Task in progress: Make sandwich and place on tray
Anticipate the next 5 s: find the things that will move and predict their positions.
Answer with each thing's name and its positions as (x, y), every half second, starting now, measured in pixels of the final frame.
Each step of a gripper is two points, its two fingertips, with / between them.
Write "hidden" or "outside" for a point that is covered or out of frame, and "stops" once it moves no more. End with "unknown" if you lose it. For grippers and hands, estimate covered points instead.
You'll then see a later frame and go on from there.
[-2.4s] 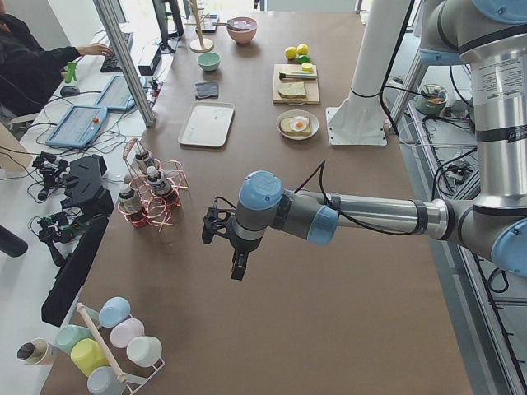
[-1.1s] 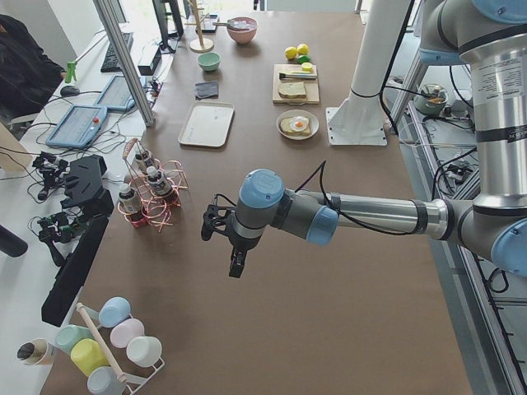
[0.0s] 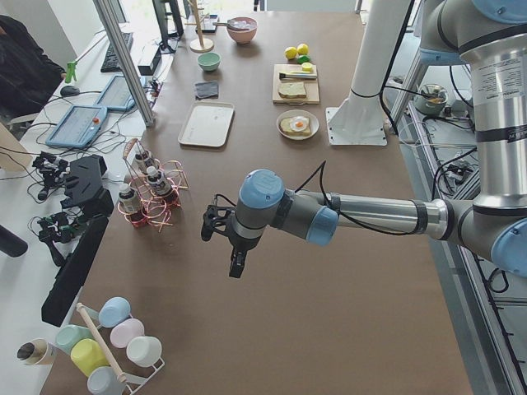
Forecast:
robot's left gripper: (233, 273)/(238, 244) (233, 273)/(239, 245) (233, 274)/(239, 245) (234, 275)/(239, 247) (233, 275)/(238, 246) (232, 274)/(238, 246) (231, 274)/(237, 245) (227, 269)/(234, 241) (215, 239)/(221, 213) (216, 199)/(218, 175) (231, 172)/(231, 149)
robot's right gripper: (258, 11)/(258, 5) (258, 12)/(258, 5) (258, 12)/(258, 5) (258, 12)/(258, 5) (258, 12)/(258, 6) (257, 12)/(257, 5) (256, 11)/(255, 5) (253, 12)/(252, 6) (247, 22)/(246, 17) (245, 38)/(245, 33) (255, 51)/(256, 47)

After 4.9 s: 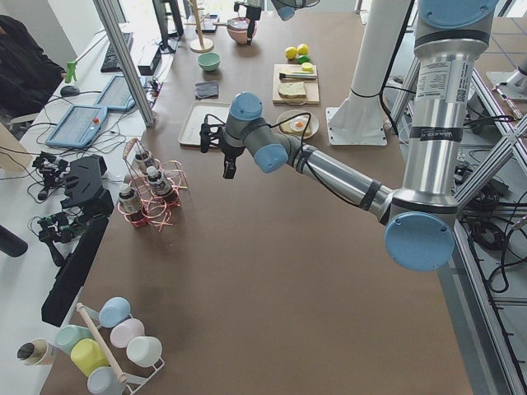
plain bread slice: (292, 90) (292, 90) (292, 90) (292, 90) (292, 90) (292, 90) (292, 90) (292, 90) (285, 87) (280, 87) (288, 101)
robot's left gripper: (226, 176)/(227, 154) (239, 168)/(238, 147) (250, 163)/(249, 143) stops
robot's right gripper: (251, 48)/(252, 43) (268, 62)/(268, 57) (283, 71)/(281, 66) (291, 81)/(288, 75) (293, 88)/(291, 81) (293, 90)/(291, 84) (291, 89)/(291, 87) (289, 86)/(289, 85) (282, 77)/(282, 77) (281, 86)/(281, 86) (293, 105)/(293, 105)

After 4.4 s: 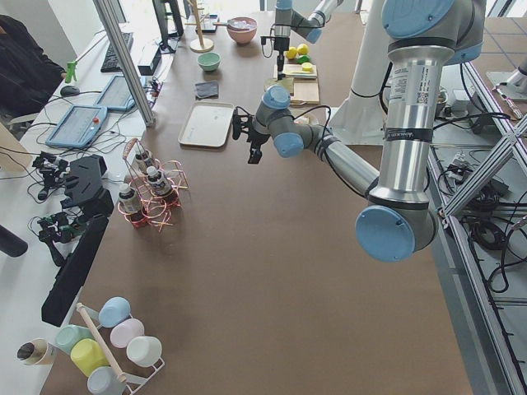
plain bread slice: (279, 85) (287, 99) (294, 113) (297, 120) (296, 122) hidden (296, 122) (296, 122) (296, 122) (294, 119) (289, 114)
robot's left gripper: (250, 163)/(249, 144) (250, 165)/(249, 145) (250, 166)/(249, 146) (249, 167)/(248, 148) (249, 167)/(248, 148) (253, 157)/(251, 138) (272, 142)/(270, 124) (292, 137)/(290, 124) (295, 142)/(294, 135) stops
robot's right gripper: (280, 83)/(280, 83) (291, 102)/(291, 102) (295, 113)/(295, 113) (293, 118)/(293, 118) (292, 117)/(291, 115) (282, 104)/(281, 101) (267, 87)/(268, 85) (259, 78)/(261, 76) stops

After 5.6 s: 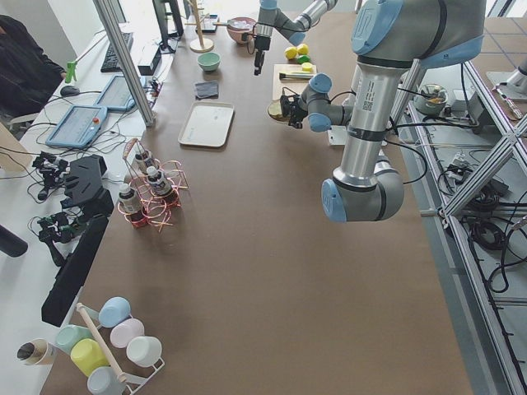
plain bread slice: (284, 108) (254, 109) (223, 111) (205, 115) (199, 119) stops
round white plate: (287, 110) (257, 112) (226, 114) (208, 117) (202, 121) stops
bread slice with fried egg: (286, 111) (255, 113) (225, 114) (206, 119) (201, 122) stops
robot's left gripper: (290, 126)/(290, 125) (266, 124)/(266, 123) (230, 126)/(230, 125) (214, 132)/(214, 131) (212, 134)/(212, 133) (214, 134)/(207, 121) (220, 141)/(212, 125) (233, 156)/(229, 137) (218, 187)/(222, 169) (204, 212)/(214, 190) (209, 239)/(218, 212)
robot's right gripper: (257, 79)/(259, 77) (263, 71)/(265, 70) (266, 65)/(268, 64) (265, 65)/(267, 64) (263, 65)/(265, 64) (263, 65)/(264, 63) (261, 63)/(263, 61) (256, 55)/(257, 51) (253, 35)/(251, 27) (256, 12)/(253, 4) (262, 7)/(260, 2)

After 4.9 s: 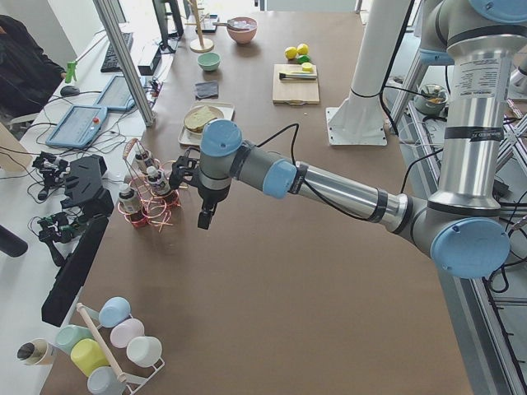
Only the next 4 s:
robot's left gripper: (206, 229)/(216, 203) (222, 259)/(228, 230) (236, 275)/(240, 245) (233, 286)/(238, 256) (225, 281)/(231, 252) stops

